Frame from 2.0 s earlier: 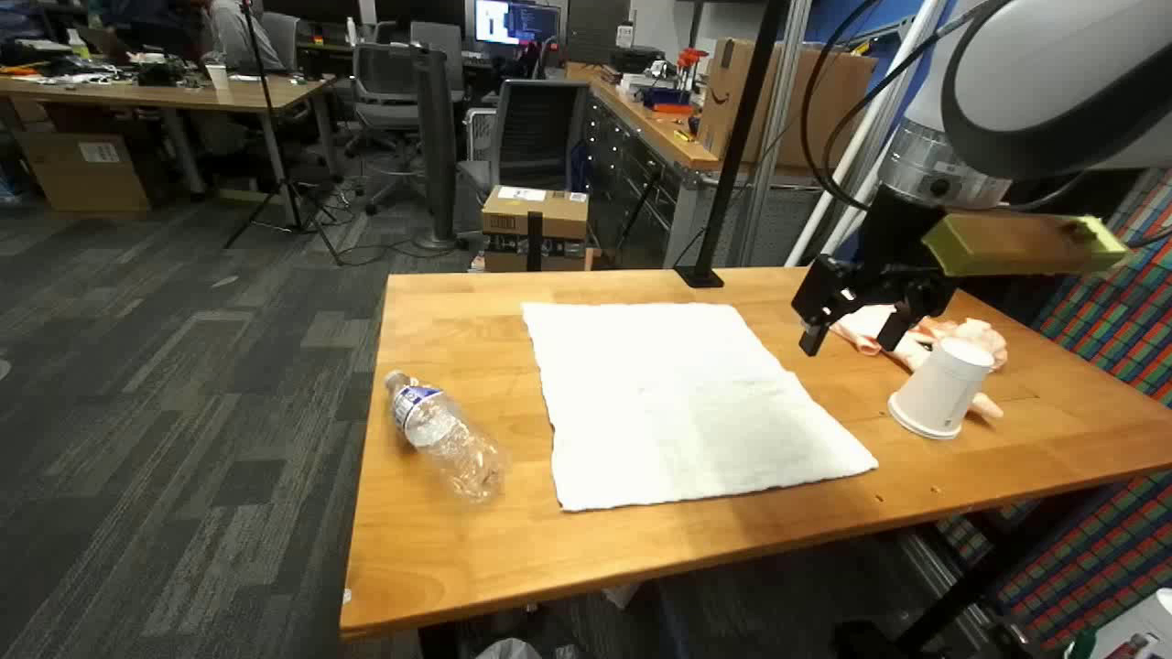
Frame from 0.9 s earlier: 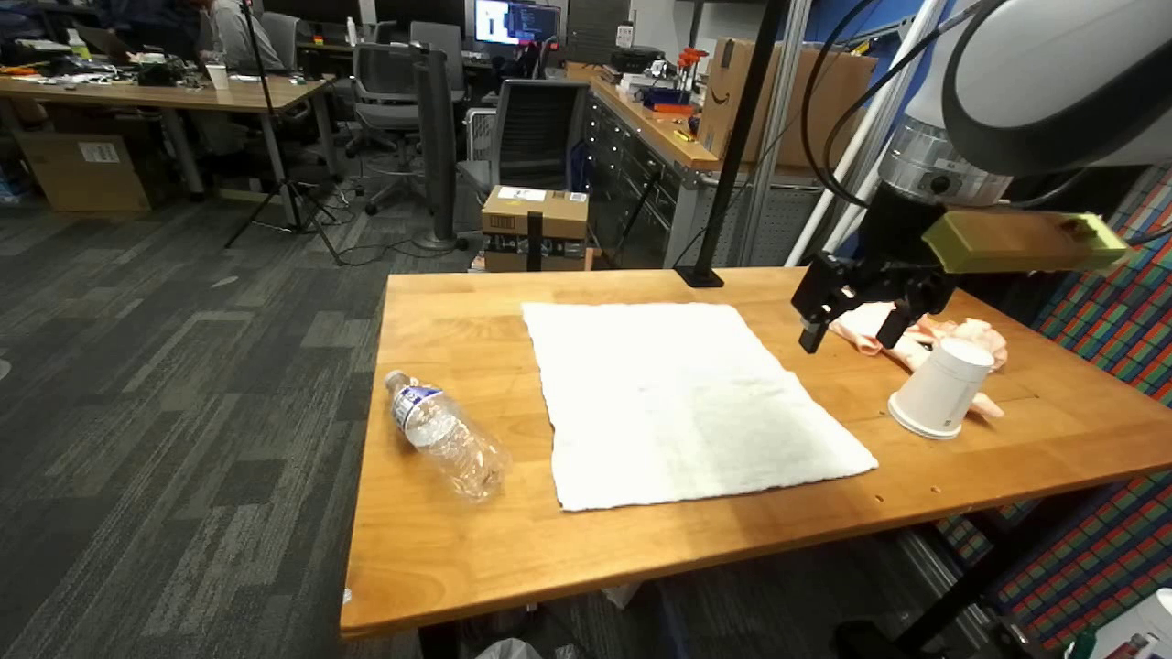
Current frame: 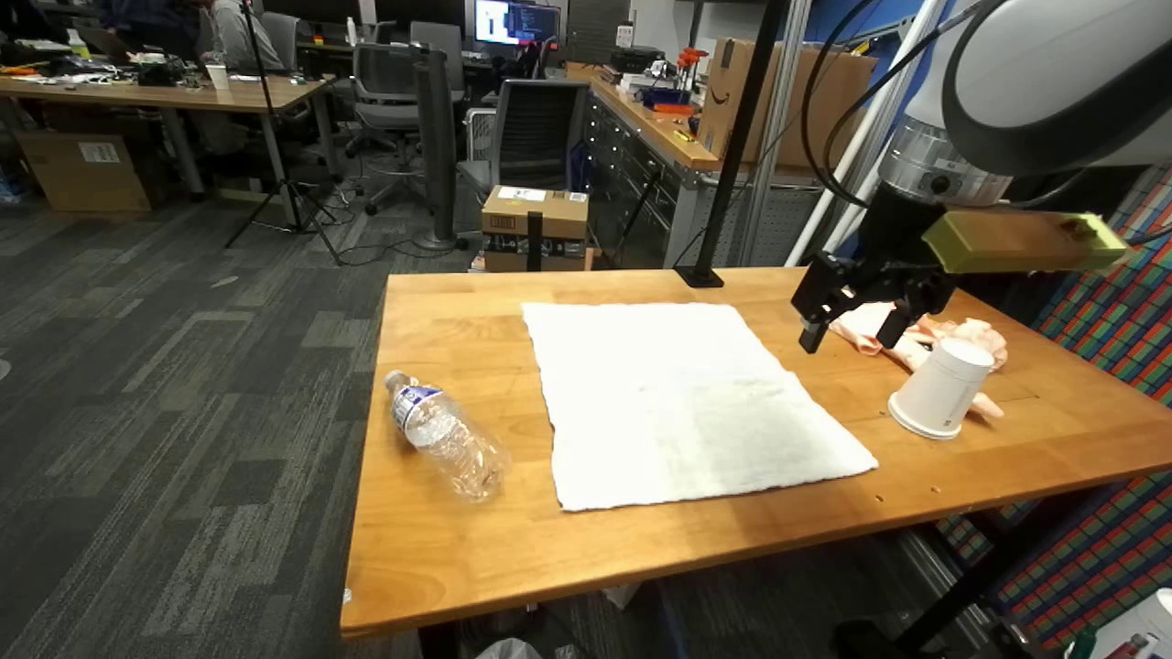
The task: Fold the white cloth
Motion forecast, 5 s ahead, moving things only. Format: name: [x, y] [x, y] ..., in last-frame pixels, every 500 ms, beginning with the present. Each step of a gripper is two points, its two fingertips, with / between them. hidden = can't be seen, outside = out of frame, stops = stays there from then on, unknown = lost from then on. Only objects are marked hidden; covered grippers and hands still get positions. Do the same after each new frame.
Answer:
white cloth: [674, 403] [674, 403] [674, 403] [674, 403] [674, 403] [679, 404] [686, 406] [692, 408] [718, 417] [714, 415] [678, 403]
gripper: [882, 342]/[810, 348] [885, 344]/[815, 350] [914, 328]/[846, 329] [916, 366]/[848, 363] [903, 424]/[834, 407] [895, 455]/[827, 435] [892, 463]/[827, 445] [873, 462]/[848, 455] [890, 463]/[886, 463] [875, 384]/[870, 385] [745, 323]/[742, 324]

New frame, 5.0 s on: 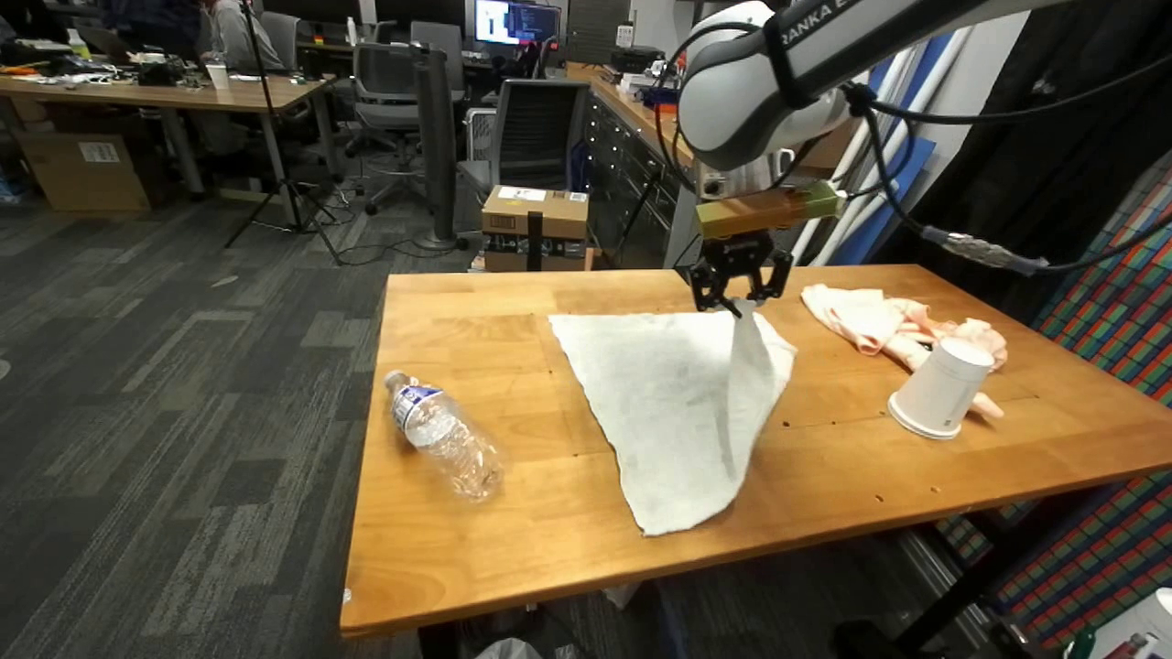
white cloth: [678, 403] [659, 379] [648, 366] stops
gripper: [745, 323]/[742, 324] [663, 279]/[662, 279] [641, 284]/[620, 280] [692, 282]/[642, 271] [762, 292]/[707, 282] [784, 287]/[729, 278] [776, 301]/[723, 293] [766, 310]/[715, 302] [763, 326]/[713, 317] [753, 329]/[722, 324] [731, 305]/[728, 305]

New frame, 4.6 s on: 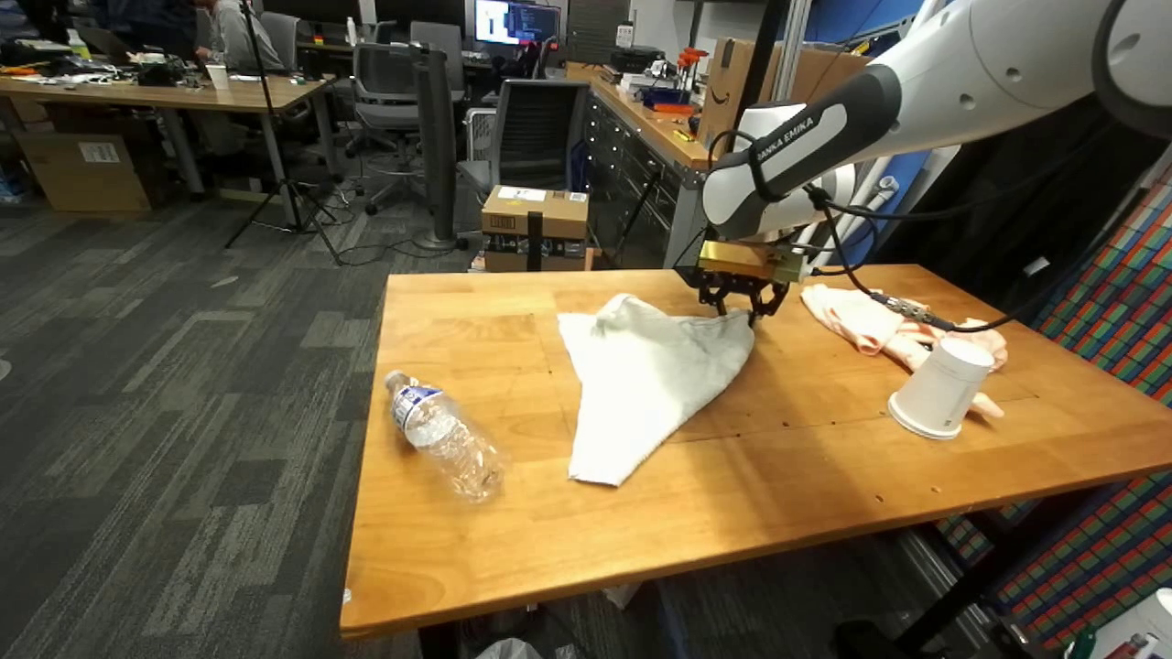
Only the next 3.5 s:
white cloth: [648, 372] [649, 369] [650, 367] [641, 369] [629, 384] [624, 396] stops
gripper: [750, 329]/[725, 325] [726, 293]/[723, 292] [712, 275]/[708, 275] [677, 268]/[674, 269] [626, 313]/[622, 314] [664, 338]/[649, 340] [712, 346]/[650, 349] [725, 322]/[645, 315]

